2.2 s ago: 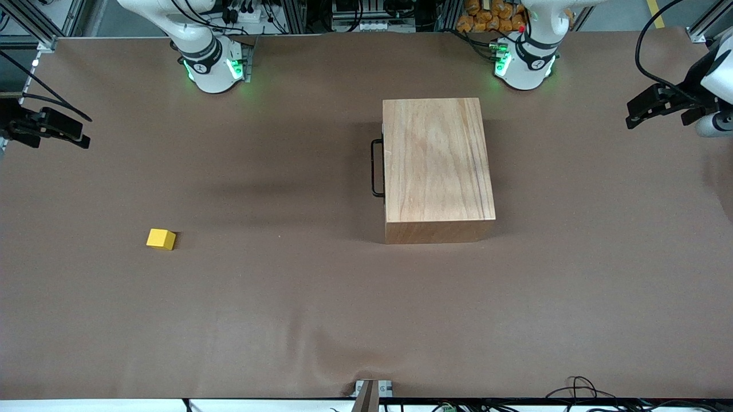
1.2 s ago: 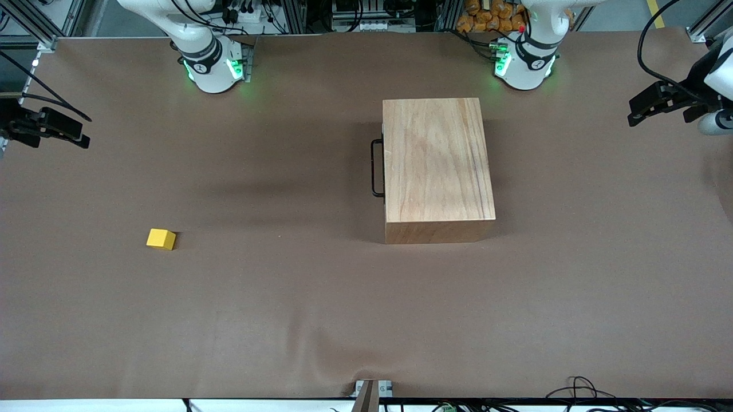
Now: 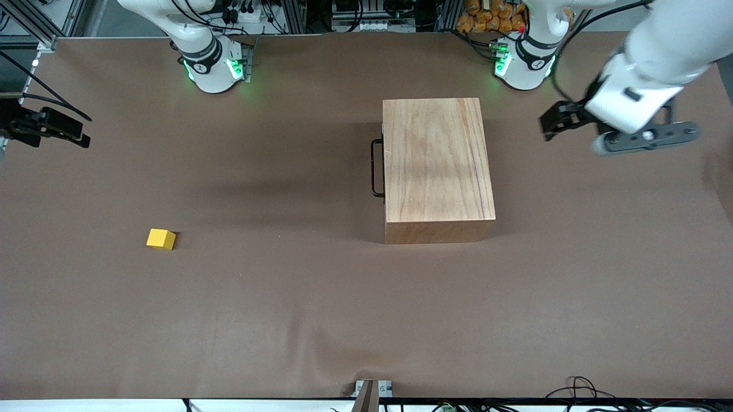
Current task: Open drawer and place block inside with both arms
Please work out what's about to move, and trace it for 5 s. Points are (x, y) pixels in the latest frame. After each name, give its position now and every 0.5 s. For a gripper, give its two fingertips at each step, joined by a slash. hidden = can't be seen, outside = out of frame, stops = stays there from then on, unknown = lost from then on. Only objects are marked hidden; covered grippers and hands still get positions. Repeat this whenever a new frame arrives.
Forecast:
wooden drawer with black handle: (427, 168) (427, 168) (427, 168) (427, 168) (427, 168) (427, 168) (427, 168) (427, 168) (419, 168) (407, 168) (397, 168)
robot's left gripper: (552, 135)/(600, 129) (446, 158)/(488, 143) (362, 149)/(397, 132) (342, 168)/(374, 153) (335, 165)/(367, 156) (339, 166)/(369, 164) (346, 169)/(375, 169) (349, 171)/(377, 171) (336, 174)/(365, 175) (324, 178)/(354, 179) (311, 176)/(342, 178)

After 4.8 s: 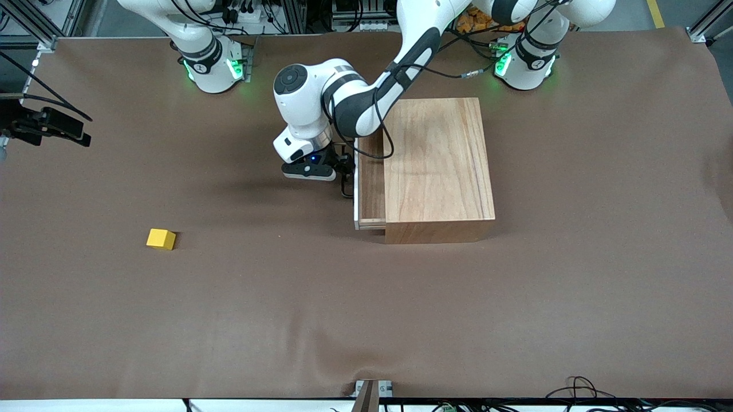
wooden drawer with black handle: (399, 168) (395, 168) (395, 168) (394, 168) (393, 168) (390, 168) (385, 168) (371, 168) (361, 168) stops
robot's left gripper: (314, 176)/(345, 178) (310, 176)/(340, 179) (309, 177)/(340, 179) (309, 176)/(340, 179) (307, 176)/(338, 177) (305, 178)/(337, 176) (299, 178)/(331, 176) (288, 176)/(320, 176) (270, 169)/(303, 170) (292, 150)/(329, 146) (418, 176)/(462, 161)
robot's right gripper: (42, 141)/(87, 142) (42, 141)/(88, 141) (42, 140)/(87, 141) (43, 140)/(88, 140) (42, 140)/(87, 140) (40, 139)/(85, 141) (42, 138)/(86, 140) (60, 143)/(101, 145) (73, 152)/(111, 155) (87, 185)/(122, 189) (117, 226)/(149, 228)

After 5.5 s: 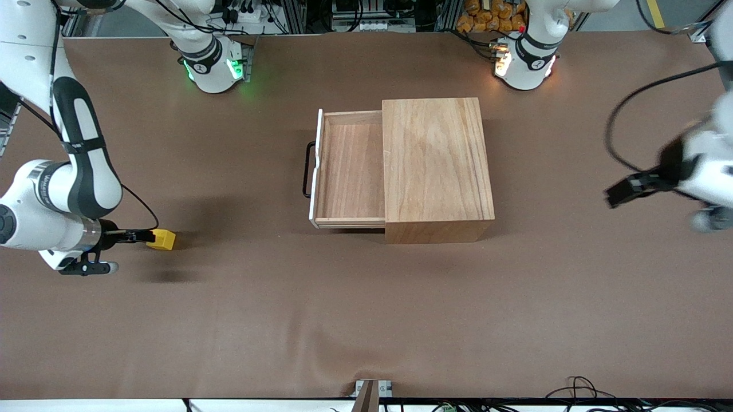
yellow block: (161, 239) (161, 239) (161, 239) (161, 237) (158, 231) (200, 208) (251, 182) (302, 163) (344, 164) (359, 164) (359, 164)
robot's left gripper: (607, 203)/(654, 187) (673, 188)/(723, 175) (658, 148)/(706, 140) (669, 143)/(718, 136) (684, 138)/outside (688, 135)/outside (685, 135)/outside stops
robot's right gripper: (122, 239)/(152, 238) (138, 240)/(166, 240) (143, 240)/(168, 241) (149, 241)/(165, 242) (149, 234)/(165, 235) (151, 208)/(171, 204) (211, 178)/(232, 169) (293, 164)/(315, 162) (332, 171)/(352, 171) (348, 162)/(373, 165) (325, 167)/(359, 173)

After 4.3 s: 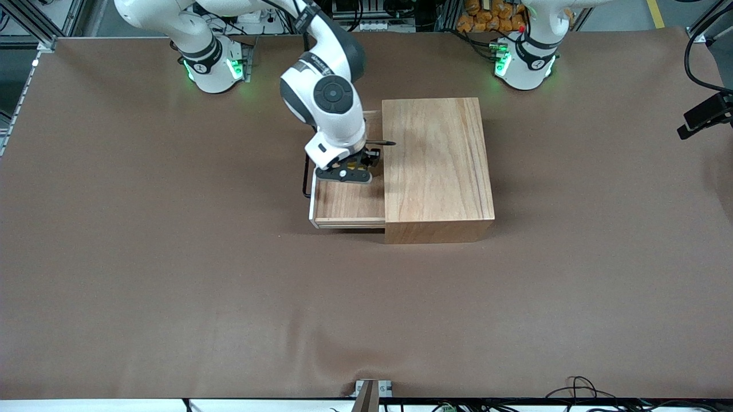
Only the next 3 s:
robot's right gripper: (345, 166)/(365, 167) (340, 165)/(373, 170) (284, 169)/(321, 174) (212, 167)/(250, 167) (135, 165)/(173, 161) (102, 158)/(140, 152) (71, 140)/(113, 139)

